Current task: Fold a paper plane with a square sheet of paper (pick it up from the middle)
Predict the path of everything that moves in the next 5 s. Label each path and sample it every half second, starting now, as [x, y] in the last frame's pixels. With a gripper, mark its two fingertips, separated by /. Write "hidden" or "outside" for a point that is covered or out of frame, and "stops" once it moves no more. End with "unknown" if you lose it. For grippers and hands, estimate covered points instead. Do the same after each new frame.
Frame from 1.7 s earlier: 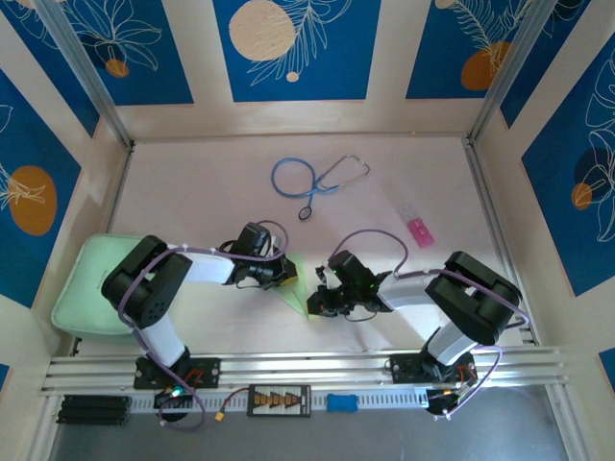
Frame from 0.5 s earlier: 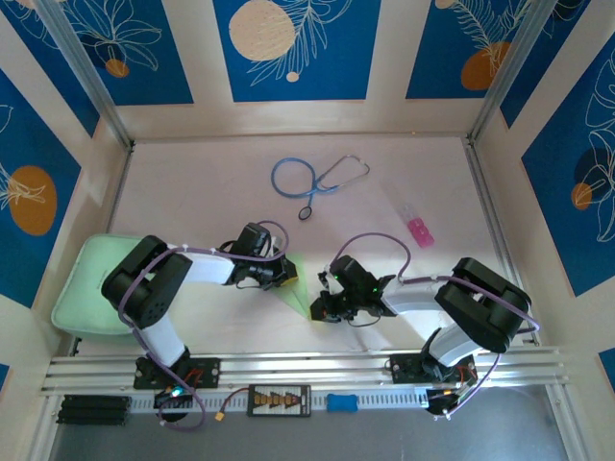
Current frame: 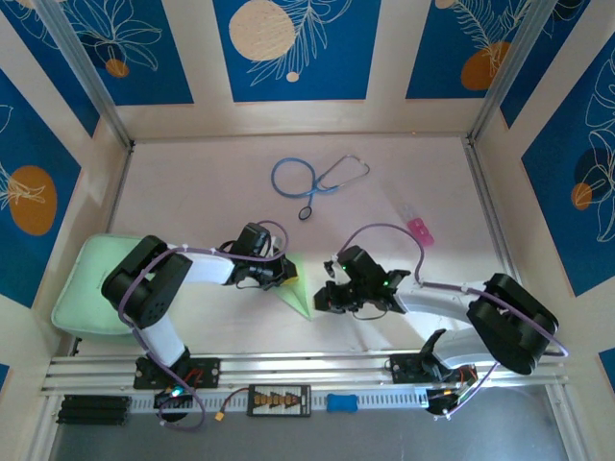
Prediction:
robot's right gripper: [314, 305]/[315, 306] [295, 292]/[296, 292] [296, 302]/[297, 302] [293, 300]/[294, 300] [297, 308]/[298, 308] [301, 311]/[302, 311] [309, 323]/[309, 323] [295, 295]/[295, 295] [298, 301]/[299, 301] [304, 305]/[305, 305] [299, 306]/[300, 306]

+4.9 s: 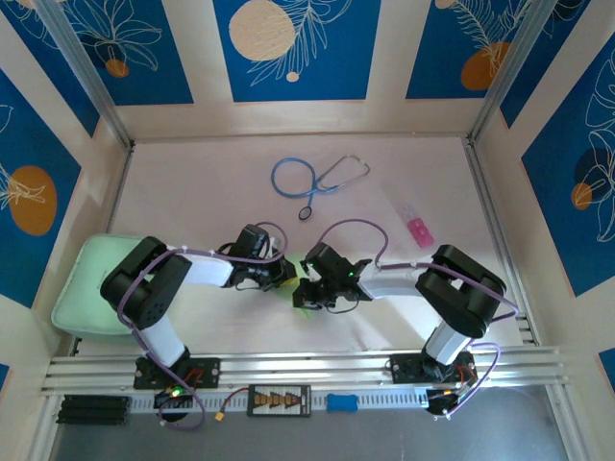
robot's left gripper: [295, 277]/[296, 276] [295, 277]/[296, 276] [295, 277]/[296, 276] [295, 277]/[296, 276] [295, 277]/[296, 276] [293, 276]/[296, 274] [294, 277]/[295, 276] [292, 275]/[292, 274] [272, 252]/[273, 251] [268, 239]/[269, 238] [292, 278]/[293, 277]
robot's right gripper: [295, 303]/[296, 304] [302, 308]/[303, 308] [298, 298]/[299, 298] [296, 296]/[297, 296] [296, 290]/[297, 290] [299, 292]/[300, 292] stops

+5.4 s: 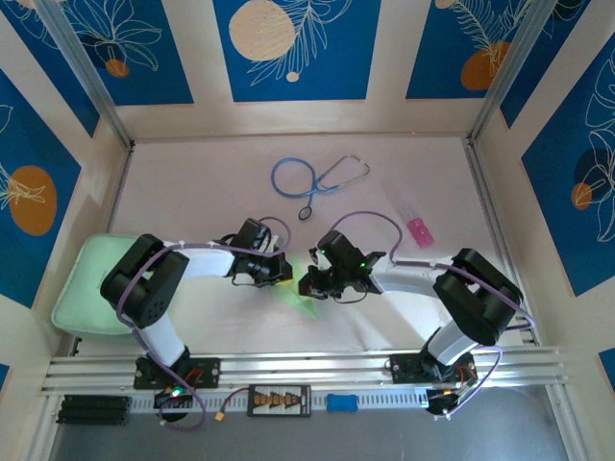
robot's right gripper: [300, 293]/[301, 293] [305, 306]/[305, 306] [309, 307]/[310, 307] [309, 304]/[309, 304] [312, 306]/[312, 306] [324, 313]/[325, 313] [312, 304]/[313, 304] [321, 312]/[323, 313] stops

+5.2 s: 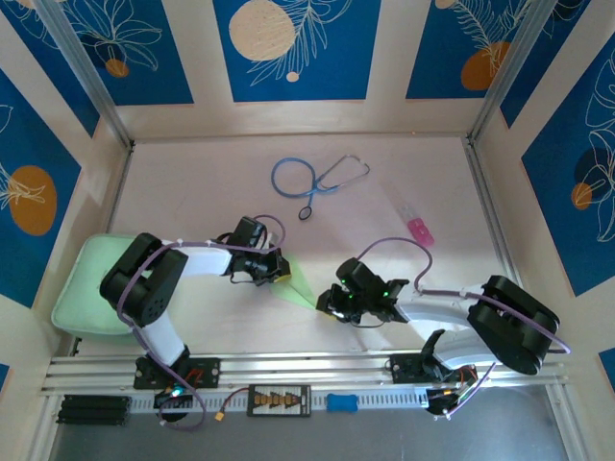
light green folded paper: [290, 281] [290, 281] [290, 281] [290, 281] [290, 281] [290, 280] [320, 268] [351, 239] [363, 241] [355, 254] [337, 266]
robot's left gripper: [289, 274]/[290, 274] [289, 274]/[290, 274] [289, 274]/[290, 274] [288, 274]/[290, 273] [288, 274]/[290, 273] [284, 271]/[291, 267] [276, 253]/[286, 249] [274, 254]/[284, 250] [267, 254]/[279, 250] [257, 249]/[269, 244] [251, 251]/[264, 245]
robot's right gripper: [319, 307]/[326, 310] [319, 308]/[326, 312] [315, 302]/[322, 306] [313, 300]/[318, 303] [313, 300]/[316, 302] [315, 300]/[316, 300] [337, 287]/[337, 288] [364, 267]/[364, 267] [372, 265]/[373, 265] [366, 271]/[367, 270] [321, 299]/[330, 290]

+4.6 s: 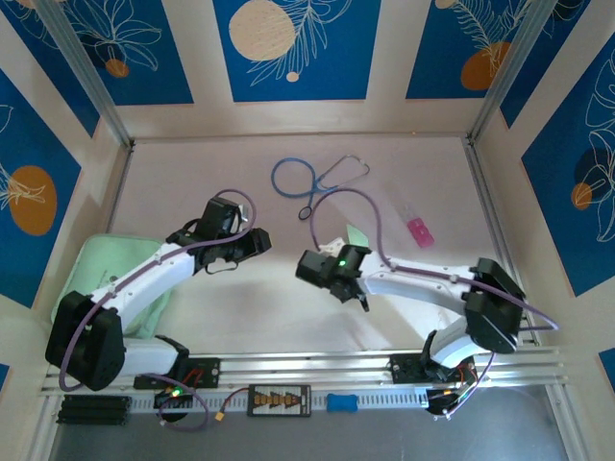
light green folded paper: [353, 257] [332, 268] [332, 269] [331, 270] [327, 271] [324, 272] [322, 274] stops
robot's left gripper: [256, 249]/[268, 244] [251, 251]/[264, 245] [259, 253]/[267, 248] [264, 254]/[270, 250] [265, 254]/[271, 251] [286, 259]/[290, 257] [316, 264]/[318, 263] [316, 268]/[317, 267] stops
robot's right gripper: [358, 275]/[359, 274] [313, 300]/[325, 290] [339, 280]/[341, 280] [324, 283]/[326, 283] [320, 288]/[321, 288] [314, 290]/[316, 291] [313, 292]/[314, 292] [314, 294]/[314, 295] [314, 297]/[316, 298] [315, 294]/[318, 295] [344, 277]/[352, 284]

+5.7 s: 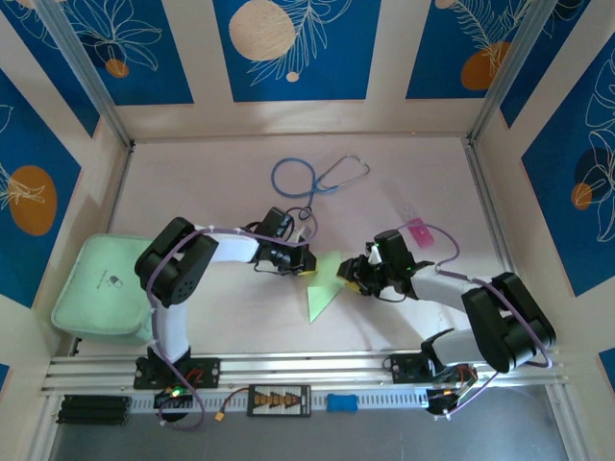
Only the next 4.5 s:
light green folded paper: [324, 279] [324, 279] [324, 279] [324, 279] [327, 273] [329, 270] [332, 267] [336, 271] stops
robot's left gripper: [316, 272]/[317, 271] [316, 272]/[317, 271] [316, 272]/[317, 271] [316, 272]/[317, 271] [311, 266]/[318, 264] [308, 272]/[315, 273] [310, 285]/[320, 289] [316, 292]/[327, 300] [311, 291]/[319, 298] [311, 291]/[317, 296]
robot's right gripper: [339, 274]/[347, 282] [337, 275]/[345, 282] [334, 271]/[340, 276] [333, 268]/[337, 272] [337, 267]/[337, 268] [342, 264]/[342, 265] [347, 270]/[348, 270] stops

